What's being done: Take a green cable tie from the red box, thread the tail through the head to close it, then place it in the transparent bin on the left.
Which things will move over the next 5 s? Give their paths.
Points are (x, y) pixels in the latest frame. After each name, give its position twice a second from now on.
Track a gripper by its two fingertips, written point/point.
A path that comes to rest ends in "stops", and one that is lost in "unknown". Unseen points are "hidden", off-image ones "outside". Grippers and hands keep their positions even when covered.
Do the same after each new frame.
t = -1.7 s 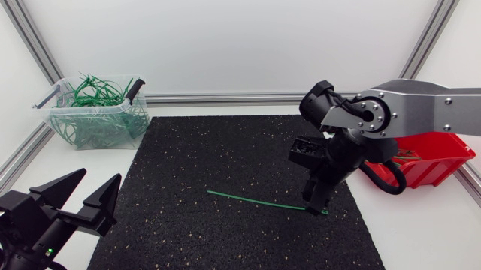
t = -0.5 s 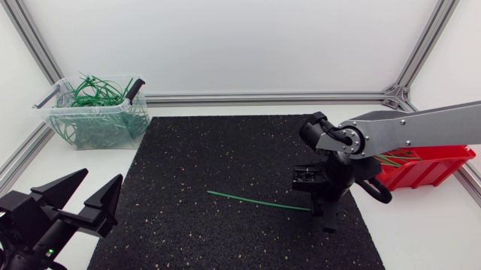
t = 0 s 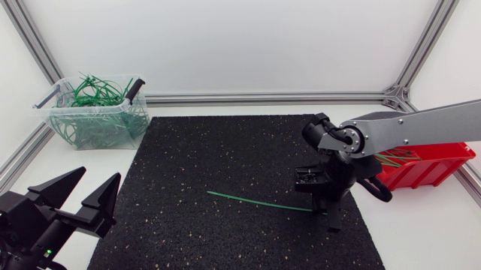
green cable tie: (268, 204) (260, 195) (251, 186) (241, 180) (219, 186) (199, 185) (189, 189) stops
robot's left gripper: (87, 168)/(124, 175) (103, 185)/(137, 192) (126, 171)/(153, 179) (148, 149)/(164, 158) (193, 159)/(201, 177) (211, 166)/(215, 188) (211, 168)/(213, 182) (210, 166)/(211, 173) (212, 172)/(212, 177) stops
robot's right gripper: (314, 215)/(314, 213) (322, 195)/(322, 194) (321, 174)/(321, 174) (293, 153)/(293, 153) (268, 153)/(268, 152) (249, 145)/(249, 144) (237, 147)/(236, 146) (234, 148)/(234, 147) stops

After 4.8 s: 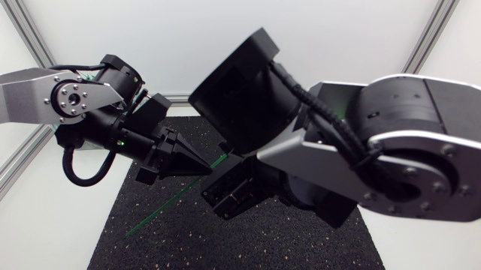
green cable tie: (187, 188) (190, 188) (193, 187) (214, 159) (231, 155) (238, 156) (243, 158) (249, 159) (248, 173) (248, 187) (247, 195)
robot's left gripper: (211, 173)/(212, 176) (212, 174)/(212, 174) (220, 168)/(220, 168) (234, 133)/(234, 133) (245, 129)/(245, 129) (263, 126)/(263, 126) (261, 132)/(261, 132) (262, 135)/(263, 135) (245, 133)/(248, 133) (245, 136)/(247, 136) (250, 145)/(252, 146)
robot's right gripper: (232, 150)/(231, 149) (232, 150)/(232, 149) (246, 141)/(233, 116) (276, 99)/(283, 66) (274, 145)/(280, 127) (249, 168)/(250, 154) (244, 160)/(244, 155) (244, 161)/(244, 161) (244, 178)/(244, 178) (244, 196)/(244, 196) (242, 203)/(242, 203)

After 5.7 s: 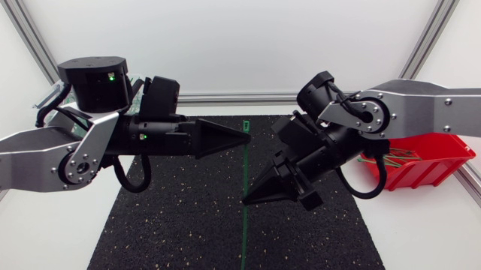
green cable tie: (245, 197) (245, 197) (240, 195) (226, 192) (209, 192) (201, 189) (198, 187) (196, 185) (199, 181) (201, 177) (201, 177)
robot's left gripper: (249, 140)/(252, 141) (250, 140)/(251, 141) (244, 131)/(244, 131) (231, 121)/(231, 121) (213, 123)/(213, 123) (206, 117)/(206, 117) (205, 111)/(205, 111) (205, 112)/(205, 112) (209, 106)/(209, 106) stops
robot's right gripper: (240, 204)/(240, 204) (240, 204)/(240, 204) (243, 202)/(243, 198) (252, 204)/(260, 172) (262, 222)/(271, 181) (241, 185)/(243, 141) (220, 194)/(197, 173) (212, 214)/(184, 213) (204, 234)/(179, 236) (194, 225)/(181, 225) (195, 225)/(186, 224)

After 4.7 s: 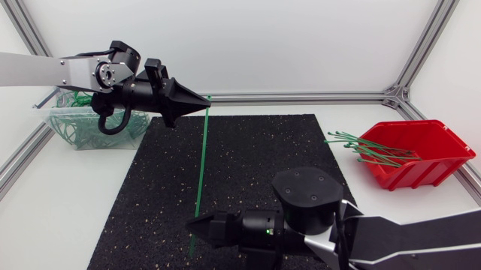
green cable tie: (201, 177) (201, 177) (201, 177) (204, 179) (210, 175) (211, 182) (209, 193) (205, 207) (199, 220) (196, 214) (201, 206)
robot's left gripper: (211, 106)/(211, 106) (211, 107)/(211, 106) (212, 107)/(212, 107) (212, 107)/(212, 107) (208, 124)/(208, 123) (206, 132)/(206, 132) (207, 144)/(207, 144) (204, 165)/(204, 165) (208, 173)/(208, 173) (192, 164)/(192, 164) (194, 154)/(194, 154)
robot's right gripper: (194, 225)/(183, 225) (195, 224)/(189, 224) (195, 226)/(191, 225) (193, 226)/(192, 226) (197, 212)/(197, 212) (204, 219)/(204, 219) (211, 239)/(211, 239) (197, 253)/(197, 253) (190, 248)/(190, 248) (164, 216)/(164, 216) (177, 196)/(177, 196)

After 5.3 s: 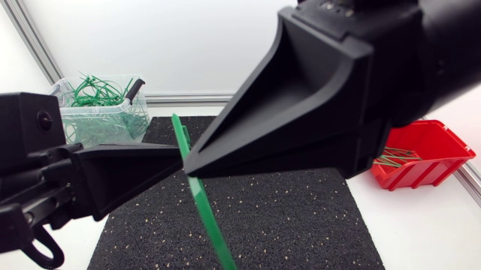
green cable tie: (206, 202) (225, 196) (228, 196) (230, 197) (230, 196) (232, 195) (232, 194) (234, 196) (234, 190) stops
robot's left gripper: (197, 154)/(197, 154) (210, 144)/(210, 144) (217, 144)/(217, 144) (219, 145)/(219, 145) (219, 145)/(219, 145) (221, 145)/(221, 145) (222, 145)/(222, 145) (227, 147)/(227, 147) (222, 139)/(222, 139) (223, 140)/(223, 140) (225, 143)/(225, 143)
robot's right gripper: (178, 173)/(178, 173) (197, 155)/(197, 155) (200, 155)/(200, 155) (204, 160)/(204, 160) (206, 158)/(206, 158) (210, 164)/(210, 164) (208, 163)/(208, 163) (207, 166)/(207, 166) (213, 169)/(213, 169) (214, 165)/(214, 165) (212, 161)/(212, 161)

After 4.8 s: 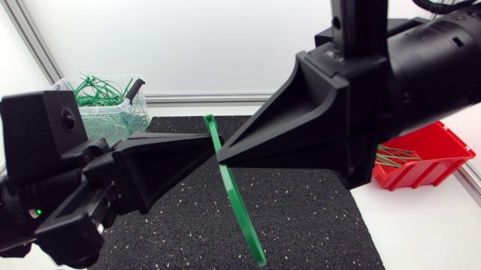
green cable tie: (234, 191) (234, 191) (235, 191) (236, 191) (236, 191) (231, 187) (236, 194) (241, 200) (248, 201) (248, 204) (240, 200)
robot's left gripper: (225, 142)/(225, 143) (225, 143)/(225, 143) (227, 145)/(228, 145) (228, 145)/(228, 145) (230, 147)/(231, 147) (225, 141)/(225, 141) (233, 156)/(233, 157) (234, 163)/(234, 163) (234, 165)/(234, 166) (231, 168)/(232, 169) (228, 165)/(228, 165)
robot's right gripper: (212, 161)/(212, 161) (212, 160)/(212, 160) (214, 159)/(214, 159) (215, 163)/(215, 163) (210, 159)/(210, 159) (206, 164)/(206, 164) (217, 151)/(217, 151) (214, 150)/(214, 150) (222, 148)/(222, 149) (225, 148)/(230, 156) (231, 131)/(241, 146)

